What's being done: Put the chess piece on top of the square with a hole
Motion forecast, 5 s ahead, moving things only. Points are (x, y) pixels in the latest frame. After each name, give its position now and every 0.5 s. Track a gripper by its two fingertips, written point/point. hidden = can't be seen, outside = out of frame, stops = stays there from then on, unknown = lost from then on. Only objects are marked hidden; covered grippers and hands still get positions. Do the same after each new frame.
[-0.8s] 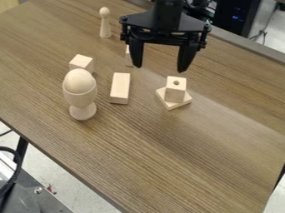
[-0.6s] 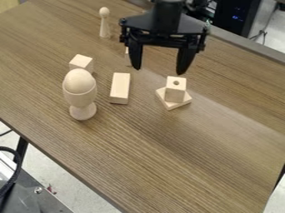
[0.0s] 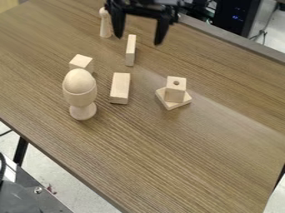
wooden chess pawn: (105, 23) (105, 23) (105, 23) (105, 23) (105, 23) (104, 24) (98, 26) (126, 5) (163, 16) (172, 38) (177, 58)
black robot gripper: (119, 38)/(157, 44) (101, 14)/(135, 18) (96, 13)/(127, 17) (90, 13)/(120, 15) (89, 16)/(115, 18) (89, 20)/(110, 21) (91, 25)/(105, 25) outside (155, 12)/(174, 14) (163, 36)/(182, 39) (168, 57)/(187, 60)

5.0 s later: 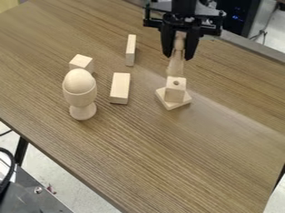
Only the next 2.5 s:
wooden chess pawn: (177, 58) (178, 65) (179, 71) (180, 72) (180, 71) (179, 66)
black robot gripper: (168, 57)/(187, 60) (170, 64)/(189, 68) (171, 70)/(190, 73) (172, 72)/(190, 75) (172, 70)/(190, 73) (171, 65)/(189, 68)

